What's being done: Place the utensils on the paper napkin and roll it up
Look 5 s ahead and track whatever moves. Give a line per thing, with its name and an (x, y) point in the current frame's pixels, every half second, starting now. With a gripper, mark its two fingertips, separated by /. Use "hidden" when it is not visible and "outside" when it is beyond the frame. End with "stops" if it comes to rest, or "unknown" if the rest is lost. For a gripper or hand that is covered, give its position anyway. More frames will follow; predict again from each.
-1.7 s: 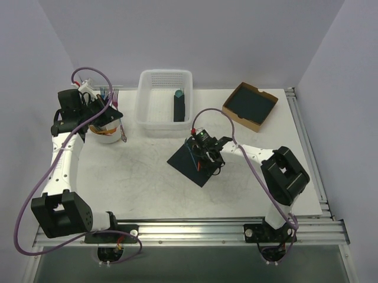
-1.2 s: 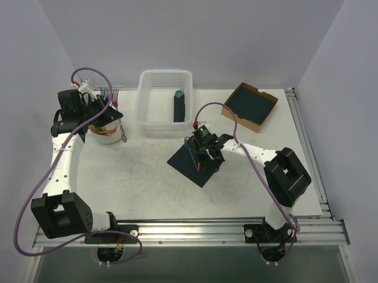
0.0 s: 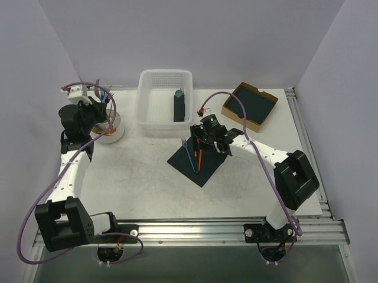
purple metallic fork: (102, 103) (99, 96) (100, 103) (105, 108) stops
robot's left gripper: (105, 103)/(105, 103) (100, 92)/(100, 92) (99, 99)/(100, 99) (101, 105)/(104, 105) (88, 98)/(101, 99) (99, 101)/(120, 99) (116, 129)/(129, 123) (140, 137)/(153, 132) (146, 144)/(161, 139) (148, 146)/(163, 141) (153, 149)/(169, 145)
robot's right gripper: (191, 147)/(202, 145) (187, 147)/(198, 145) (187, 145)/(197, 143) (187, 146)/(197, 144) (188, 146)/(198, 144) (199, 143)/(207, 142) (186, 147)/(193, 146) (182, 151)/(187, 149) (184, 151)/(187, 150) (185, 151)/(186, 150) (189, 148)/(189, 148)

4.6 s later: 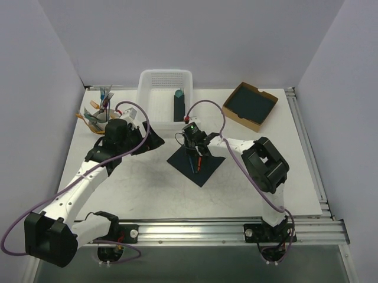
dark paper napkin: (197, 161) (197, 161) (197, 161) (197, 161) (197, 161) (196, 163) (193, 165) (190, 168) stops
blue fork: (190, 156) (192, 156) (192, 156) (192, 156) (192, 156) (192, 158) (189, 160) (187, 162) stops
gold fork with dark handle: (196, 156) (196, 156) (196, 156) (196, 156) (196, 156) (195, 158) (192, 160) (190, 162) stops
orange spoon: (200, 154) (200, 154) (200, 154) (200, 154) (200, 154) (200, 156) (198, 159) (196, 162) stops
robot's left gripper: (148, 146)/(164, 141) (154, 150)/(171, 146) (164, 156)/(179, 153) (181, 159)/(182, 159) (181, 158)/(181, 158) (177, 159)/(177, 159) (169, 163)/(169, 163) (161, 155)/(161, 155) (151, 160)/(151, 160) (153, 162)/(153, 162) (153, 162)/(153, 162)
robot's right gripper: (186, 151)/(187, 151) (189, 148)/(190, 148) (193, 148)/(196, 148) (218, 149)/(218, 149) (219, 156)/(219, 156) (215, 171)/(215, 171) (205, 189)/(205, 189) (180, 188)/(185, 183) (173, 197)/(176, 191) (174, 201)/(177, 194) (175, 197)/(176, 193)

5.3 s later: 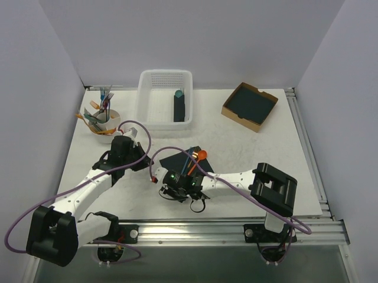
robot's left gripper: (153, 162)/(153, 162) (153, 163)/(153, 163) (153, 165)/(153, 165) (161, 170)/(161, 170) (165, 172)/(168, 172) (170, 173)/(178, 175) (173, 174)/(181, 178) (176, 175)/(186, 180) (175, 172)/(187, 179) (176, 175)/(189, 183) (174, 175)/(187, 182)
robot's right gripper: (174, 197)/(175, 195) (173, 190)/(173, 190) (176, 180)/(176, 180) (178, 177)/(178, 177) (182, 175)/(182, 175) stops

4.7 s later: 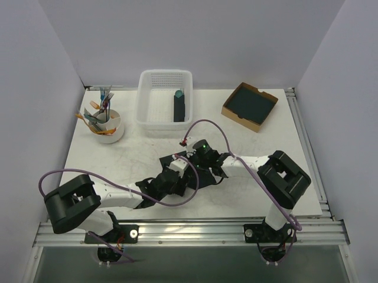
robot's right gripper: (183, 173)/(183, 173) (182, 173)/(182, 173) (183, 171)/(185, 170) (198, 162)/(204, 162) (210, 174)/(218, 176) (211, 177)/(217, 179) (213, 179)/(218, 181) (211, 178)/(213, 178) (210, 176)/(210, 176) (202, 168)/(202, 168) (196, 166)/(196, 166)

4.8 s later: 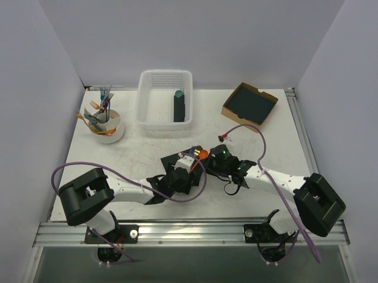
orange spoon: (196, 163) (194, 163) (192, 162) (190, 162) (188, 162) (187, 162) (187, 162) (187, 161) (187, 160) hidden hidden
robot's left gripper: (177, 176)/(190, 182) (178, 177)/(191, 184) (179, 178)/(192, 185) (180, 179)/(193, 186) (179, 180)/(192, 187) (179, 180)/(192, 187) (179, 180)/(192, 187) (178, 180)/(191, 188) (171, 170)/(185, 177) (171, 172)/(185, 178) (174, 169)/(188, 175)
robot's right gripper: (200, 168)/(200, 168) (193, 163)/(193, 163) (189, 165)/(189, 165) (186, 163)/(186, 163) (182, 166)/(182, 166) (179, 166)/(179, 166) (178, 168)/(178, 168) (176, 167)/(177, 168) (169, 164)/(176, 165) stops

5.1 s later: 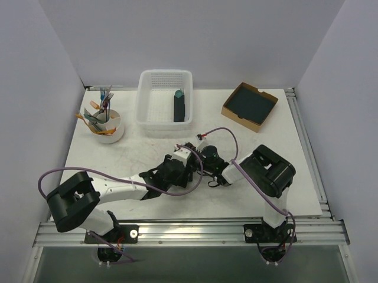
robot's left gripper: (174, 169)/(188, 175) (178, 172)/(187, 176) (181, 175)/(189, 178) (183, 176)/(190, 179) (183, 176)/(189, 179) (182, 177)/(189, 180) (181, 178)/(187, 181) (176, 179)/(184, 183) (178, 168)/(190, 174) (180, 173)/(192, 180) (176, 177)/(188, 184)
robot's right gripper: (169, 163)/(176, 165) (169, 162)/(177, 164) (172, 162)/(181, 164) (176, 160)/(186, 162) (188, 154)/(194, 155) (191, 161)/(191, 161) (192, 166)/(192, 166) (188, 170)/(188, 170) stops

